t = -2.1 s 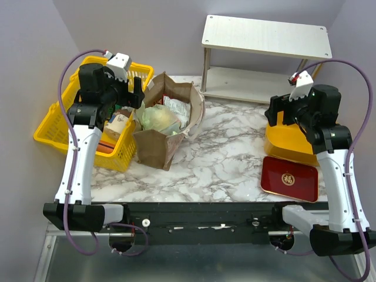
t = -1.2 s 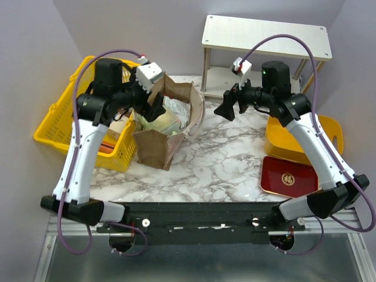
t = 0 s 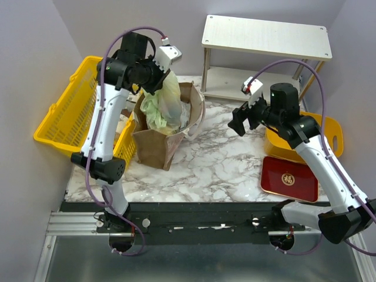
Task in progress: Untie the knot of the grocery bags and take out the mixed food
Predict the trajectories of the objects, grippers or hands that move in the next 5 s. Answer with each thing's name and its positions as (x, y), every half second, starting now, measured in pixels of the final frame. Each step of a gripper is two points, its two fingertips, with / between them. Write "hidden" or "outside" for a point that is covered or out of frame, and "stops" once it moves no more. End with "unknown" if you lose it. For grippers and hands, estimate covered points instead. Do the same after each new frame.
green plastic bag: (163, 106) (204, 113) (222, 133) (219, 109) (237, 129) (235, 142) (226, 146) stops
robot's left gripper: (162, 87)/(162, 87) (217, 102)/(217, 102) (233, 120)/(233, 120) (238, 76)/(238, 76) (254, 81)/(254, 81) (245, 99)/(246, 112) (206, 121)/(209, 140) (199, 142)/(199, 146) (172, 103)/(179, 109) (211, 112)/(217, 127) (218, 129)/(221, 138)
robot's right gripper: (229, 123)/(244, 109) (252, 109)/(272, 101) (264, 113)/(285, 108) (265, 117)/(286, 112) (264, 118)/(285, 113) (266, 122)/(287, 118) (263, 127)/(283, 122) (255, 127)/(272, 121) (254, 125)/(271, 119) (249, 135)/(264, 127) (245, 142)/(254, 135)

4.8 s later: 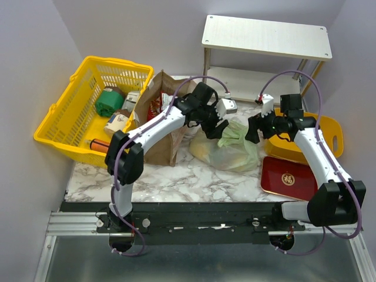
green plastic bag: (226, 146) (226, 149) (225, 153) (225, 153) (226, 152) (228, 150) (227, 152) (226, 153) (223, 150) (220, 147) (217, 144)
robot's left gripper: (217, 125)/(222, 137) (215, 134)/(215, 134) (190, 132)/(194, 143) (199, 129)/(203, 141) (215, 137)/(215, 139) (192, 122)/(192, 122) (213, 104)/(219, 122) (229, 129)/(230, 139) (209, 93)/(209, 93) (193, 122)/(193, 122) (190, 105)/(200, 121)
robot's right gripper: (246, 138)/(259, 129) (250, 146)/(250, 146) (252, 147)/(261, 140) (233, 140)/(239, 130) (238, 134)/(238, 134) (262, 128)/(262, 128) (250, 128)/(261, 123) (247, 128)/(255, 126) (261, 87)/(261, 87) (258, 135)/(263, 132) (247, 127)/(255, 115)

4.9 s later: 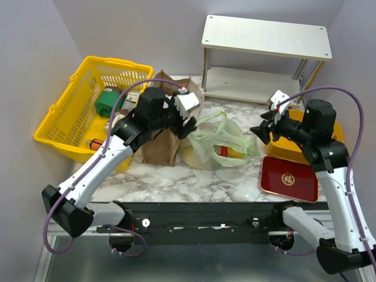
yellow pear: (235, 152) (235, 151) (234, 150) (234, 150) (234, 148) (234, 146) (237, 143) (239, 141) (237, 141) stops
orange carrot with green leaves: (224, 149) (224, 149) (224, 149) (224, 149) (225, 147) (227, 145) hidden hidden hidden (227, 143) (226, 142)
robot's left gripper: (188, 112)/(197, 128) (212, 90)/(221, 105) (222, 123)/(227, 137) (216, 122)/(219, 136) (219, 129)/(219, 129) (224, 111)/(224, 111) (211, 100)/(219, 110) (233, 111)/(238, 126) (224, 130)/(224, 130) (193, 162)/(193, 162) (186, 160)/(186, 160)
robot's right gripper: (251, 128)/(260, 116) (233, 154)/(234, 152) (239, 158)/(240, 156) (241, 156)/(242, 154) (238, 153)/(239, 150) (232, 145)/(233, 142) (247, 141)/(250, 137) (241, 138)/(244, 135) (241, 137)/(244, 134) (238, 140)/(241, 137) (234, 152)/(236, 149)

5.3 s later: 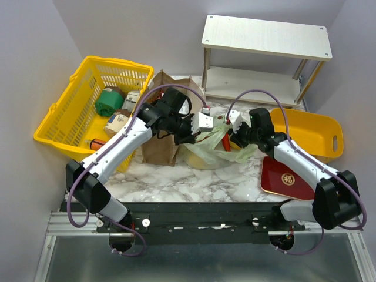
yellow pear: (235, 142) (235, 140) (235, 139) (235, 136) (239, 129) (251, 128) (265, 132) (280, 135) (285, 135) stops
robot's left gripper: (196, 143)/(196, 143) (206, 138)/(206, 138) (207, 138)/(207, 138) (207, 138)/(207, 138) (205, 139)/(206, 140) (204, 138)/(204, 141) (199, 139)/(201, 145) (198, 137)/(200, 145) (195, 114)/(203, 133) (197, 109)/(205, 127) (192, 94)/(204, 112)
robot's right gripper: (230, 139)/(233, 135) (231, 138)/(238, 128) (228, 142)/(238, 129) (228, 134)/(236, 123) (230, 144)/(237, 132) (270, 112)/(283, 109) (278, 126)/(291, 125) (274, 129)/(291, 127) (278, 127)/(297, 124) (287, 121)/(309, 119) (264, 130)/(280, 119)

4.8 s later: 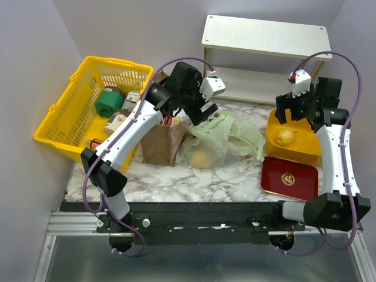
green plastic bag: (222, 141) (222, 141) (222, 141) (221, 140) (220, 140) (219, 139) (218, 143) (217, 145) stops
robot's left gripper: (197, 101)/(207, 119) (181, 91)/(195, 108) (196, 96)/(207, 116) (220, 95)/(232, 111) (224, 118)/(229, 124) (226, 114)/(226, 114) (207, 149)/(207, 149) (197, 163)/(197, 163) (196, 164)/(196, 164) (198, 156)/(198, 156) (195, 157)/(195, 157)
robot's right gripper: (277, 114)/(296, 106) (248, 139)/(259, 124) (236, 138)/(246, 127) (242, 152)/(250, 143) (243, 161)/(252, 151) (240, 158)/(249, 149) (233, 139)/(234, 137) (234, 170)/(235, 168) (226, 153)/(227, 152) (226, 149)/(229, 147) (224, 145)/(230, 140)

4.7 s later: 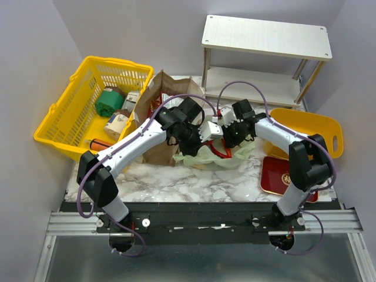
green plastic bag: (215, 147) (215, 146) (216, 147) (218, 151) (219, 156) (218, 154) (216, 149) stops
orange carrot with green leaves: (226, 146) (226, 145) (227, 150) (229, 160) (229, 166) (227, 158) (225, 148) (223, 147) (244, 136) (273, 133) (276, 163)
robot's left gripper: (196, 156)/(196, 156) (195, 157)/(195, 157) (194, 156)/(194, 156) (183, 168)/(183, 168) (177, 180)/(177, 180) (180, 160)/(180, 160) (180, 148)/(180, 148) (195, 126)/(195, 126) (192, 126)/(192, 126) (192, 128)/(192, 128) (191, 130)/(191, 130)
robot's right gripper: (226, 147)/(230, 143) (224, 147)/(230, 143) (230, 147)/(233, 144) (241, 169)/(242, 164) (240, 174)/(241, 169) (237, 159)/(239, 154) (233, 152)/(235, 147) (229, 161)/(229, 155) (236, 147)/(237, 142) (282, 147)/(285, 142) (292, 171)/(293, 165)

